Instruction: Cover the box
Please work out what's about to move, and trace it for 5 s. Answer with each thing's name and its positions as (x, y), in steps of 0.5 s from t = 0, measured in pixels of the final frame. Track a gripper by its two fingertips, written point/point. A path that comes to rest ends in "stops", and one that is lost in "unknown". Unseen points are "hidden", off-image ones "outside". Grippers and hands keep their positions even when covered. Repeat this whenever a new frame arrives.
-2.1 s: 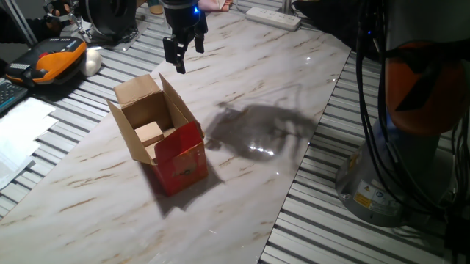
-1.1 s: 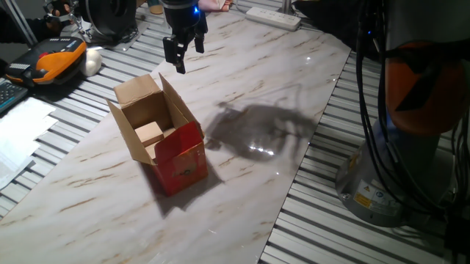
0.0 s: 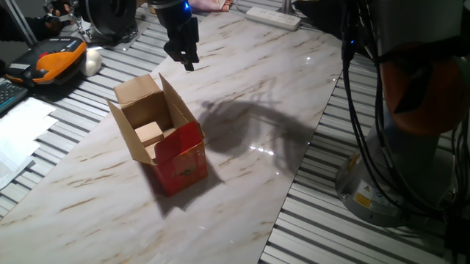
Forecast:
gripper: (190, 69)/(194, 63) (192, 66)/(192, 66) (192, 66)/(192, 66) (192, 66)/(192, 66) (192, 66)/(192, 66) (177, 58)/(177, 58) (156, 47)/(156, 47) (144, 52)/(144, 52) (140, 54)/(140, 54) (140, 57)/(140, 57) (141, 58)/(141, 58)

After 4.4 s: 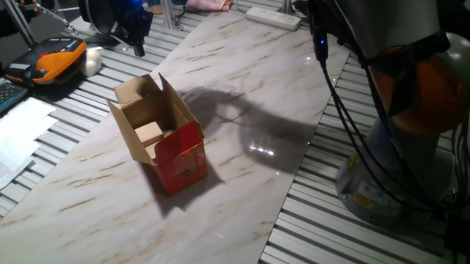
gripper: (140, 54)/(140, 54) (140, 58)/(140, 58) (140, 58)/(140, 58) (136, 58)/(136, 58) (124, 60)/(124, 60) (125, 72)/(125, 72) (126, 79)/(126, 79) (128, 75)/(128, 75) (132, 71)/(132, 71) (123, 64)/(123, 64) (130, 77)/(130, 77)

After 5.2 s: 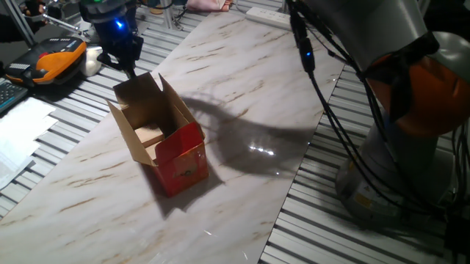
gripper: (132, 78)/(132, 78) (137, 80)/(137, 80) (142, 83)/(142, 83) (145, 85)/(145, 85) (147, 88)/(147, 88) (147, 91)/(147, 91) stops

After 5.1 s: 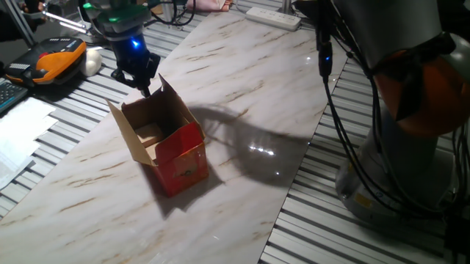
red cardboard box: (162, 140) (162, 140) (163, 139) (165, 136) (169, 133) stops
gripper: (145, 94)/(145, 94) (146, 96)/(146, 96) (146, 102)/(146, 102) (147, 105)/(147, 105) (146, 106)/(146, 106) (148, 96)/(148, 96) (153, 89)/(153, 89) (154, 86)/(154, 86) (154, 87)/(154, 87) (160, 90)/(160, 90) (174, 100)/(174, 100)

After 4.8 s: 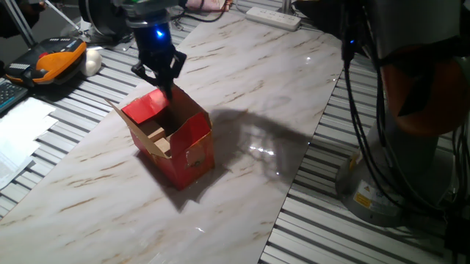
gripper: (167, 96)/(167, 96) (172, 94)/(172, 94) (158, 89)/(158, 89) (161, 95)/(161, 95) (174, 108)/(174, 108) (175, 109)/(175, 109) (183, 113)/(183, 113) (193, 116)/(193, 116) (193, 122)/(193, 122) (182, 126)/(182, 126) (180, 136)/(180, 136)

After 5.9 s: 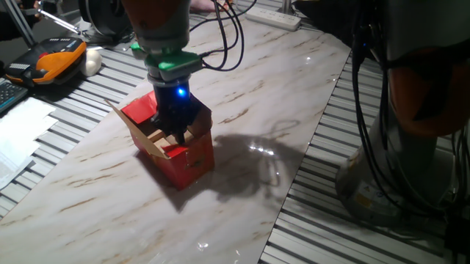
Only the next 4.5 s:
gripper: (179, 139)/(179, 139) (179, 126)/(179, 126) (186, 114)/(186, 114) (186, 114)/(186, 114) (186, 114)/(186, 114) (181, 115)/(181, 115) (159, 125)/(159, 125) (155, 128)/(155, 128) (155, 128)/(155, 128) (145, 133)/(145, 133)

